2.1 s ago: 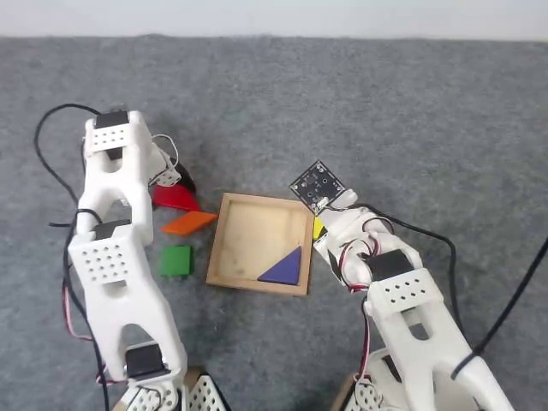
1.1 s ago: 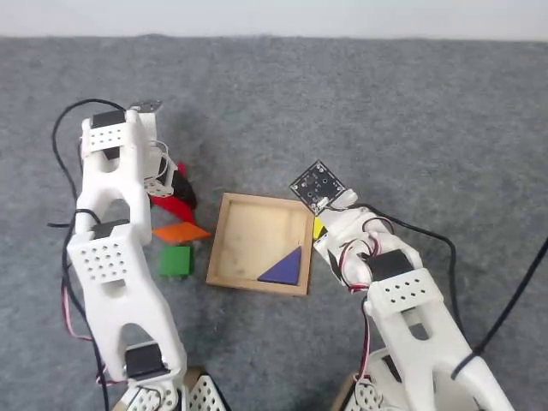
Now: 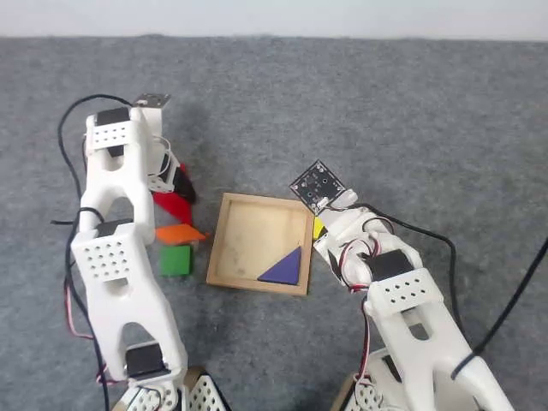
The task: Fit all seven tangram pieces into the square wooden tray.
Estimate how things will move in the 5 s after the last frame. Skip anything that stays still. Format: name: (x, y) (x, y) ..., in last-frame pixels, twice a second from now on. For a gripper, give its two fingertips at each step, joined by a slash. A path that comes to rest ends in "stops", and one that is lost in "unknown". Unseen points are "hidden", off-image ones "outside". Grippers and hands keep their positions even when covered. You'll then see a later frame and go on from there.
red large triangle: (176, 194) (178, 196) (180, 205) (178, 205) (177, 205) (176, 205) (175, 206) (172, 210) (164, 223) (156, 228) (152, 232)
orange parallelogram: (178, 234) (177, 234) (173, 236) (173, 236) (173, 236) (173, 236) (173, 236) (171, 240) (165, 252) (164, 254) (164, 258)
green square: (176, 260) (176, 260) (176, 261) (176, 261) (176, 261) (176, 261) (176, 261) (175, 265) (174, 278) (173, 279) (173, 283)
left gripper: (152, 193)/(194, 204) (155, 193)/(195, 204) (154, 200)/(200, 213) (146, 204)/(195, 214) (145, 205)/(194, 209) (145, 207)/(193, 206) (145, 208)/(191, 206) (145, 209)/(186, 206) (141, 215)/(177, 210) (129, 238)/(178, 227) (128, 250)/(176, 234)

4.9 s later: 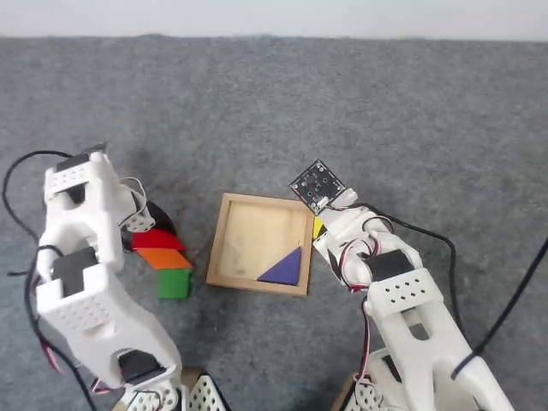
red large triangle: (152, 232) (151, 232) (149, 233) (146, 235) (143, 233) (140, 233) stops
left gripper: (128, 251)/(177, 236) (128, 253)/(177, 230) (130, 258)/(178, 231) (130, 256)/(170, 235) (128, 253)/(167, 235) (116, 259)/(168, 241) (110, 252)/(159, 241) (110, 255)/(160, 241) (111, 253)/(156, 239) (112, 248)/(153, 235) (118, 242)/(147, 236)

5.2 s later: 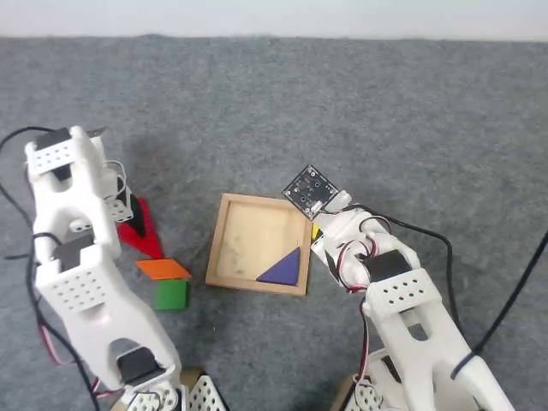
red large triangle: (140, 230) (159, 226) (181, 220) (192, 218) (204, 217) (217, 220) (229, 230) (232, 240) (236, 241) stops
left gripper: (122, 239)/(144, 237) (144, 231)/(159, 230) (174, 219)/(187, 219) (186, 220)/(198, 220) (198, 220)/(210, 221) (211, 225)/(223, 226) (223, 234)/(235, 236) (227, 244)/(244, 250) (234, 245)/(259, 254) (240, 246)/(274, 258) (229, 242)/(261, 252)
right gripper: (340, 239)/(333, 246) (340, 239)/(333, 246) (340, 239)/(333, 246) (343, 238)/(336, 244) (346, 236)/(339, 243) (348, 235)/(341, 242) (348, 235)/(341, 242) (348, 235)/(342, 242) (352, 233)/(346, 240) (356, 231)/(349, 238) (352, 228)/(345, 235)

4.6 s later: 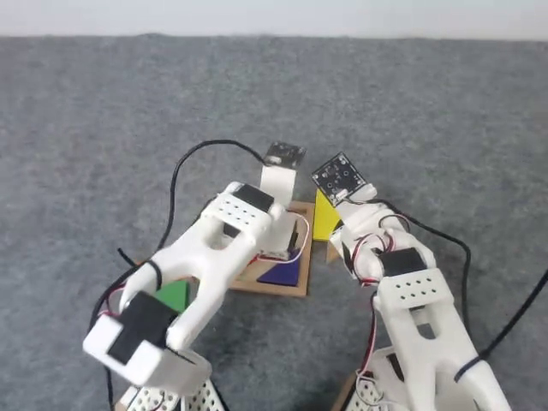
red large triangle: (241, 243) (239, 242) (237, 241) (235, 241) (235, 241) (235, 241) (235, 241) (234, 241) (232, 242) (230, 242) (223, 244)
left gripper: (241, 246)/(277, 259) (226, 241)/(257, 250) (211, 235)/(237, 242) (198, 231)/(221, 235) stops
right gripper: (357, 230)/(350, 237) (351, 228)/(344, 234) (345, 225)/(338, 231) (337, 224)/(330, 230) (325, 229)/(319, 235) (325, 221)/(319, 227) (329, 216)/(323, 222) (322, 219)/(316, 225) (316, 222)/(311, 228) (314, 222)/(309, 228) (307, 221)/(302, 227)

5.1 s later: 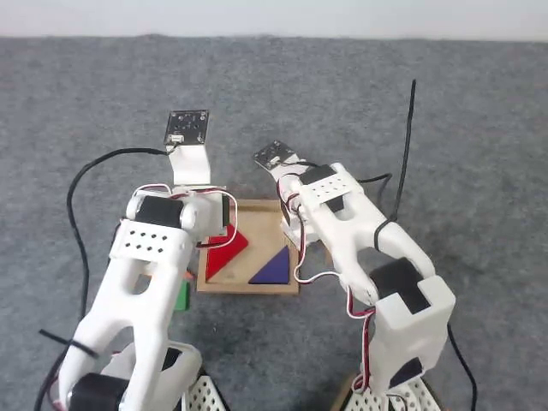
yellow large triangle: hidden (329, 226) (331, 227) (348, 258) (348, 258) hidden hidden (346, 258) (344, 258) (342, 259) (336, 261)
tan small triangle: (335, 251) (334, 252) (334, 252) (342, 284) (342, 284) hidden hidden (342, 285) stops
left gripper: (198, 231)/(220, 235) (198, 231)/(220, 235) (198, 231)/(220, 235) (176, 230)/(198, 230) (168, 242)/(191, 243) (169, 245)/(192, 246) stops
right gripper: (306, 221)/(301, 227) (307, 218)/(301, 224) (312, 215)/(306, 221) (313, 214)/(307, 220) (323, 230)/(317, 239) (335, 248)/(329, 261) (342, 252)/(338, 272) (348, 246)/(343, 278) (349, 244)/(345, 279) (348, 245)/(344, 277) (345, 253)/(343, 272)

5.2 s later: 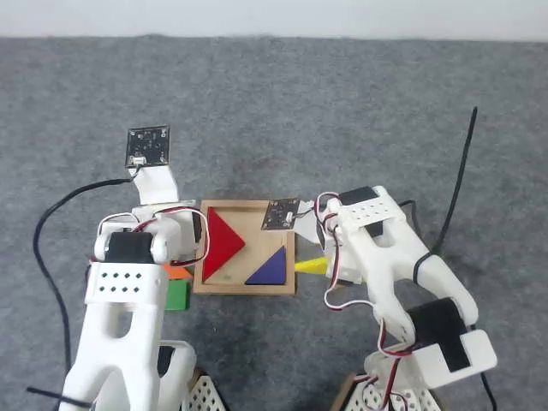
square wooden tray: (246, 247) (246, 247) (246, 247) (246, 247) (246, 247) (246, 247) (246, 247) (246, 247) (245, 243) (243, 235) (242, 227)
purple medium triangle: (271, 271) (271, 271) (271, 271) (271, 271) (271, 271) (271, 271) (271, 271) (271, 271) (272, 265) (273, 252) (275, 238)
yellow large triangle: (332, 263) (333, 250) (330, 219) hidden (253, 221) (249, 223) hidden hidden hidden hidden hidden
left gripper: (170, 247)/(193, 248) (170, 247)/(193, 248) (166, 248)/(189, 248) (152, 248)/(174, 245) (150, 247)/(172, 243) (150, 247)/(172, 243) (148, 247)/(171, 243) stops
right gripper: (343, 258)/(342, 269) (344, 246)/(342, 257) (327, 218)/(324, 229) (265, 220)/(264, 231) (258, 215)/(256, 226) (256, 218)/(254, 230) (252, 218)/(249, 230) (251, 218)/(246, 230) (249, 214)/(245, 226) (244, 204)/(244, 217) (240, 194)/(243, 207)

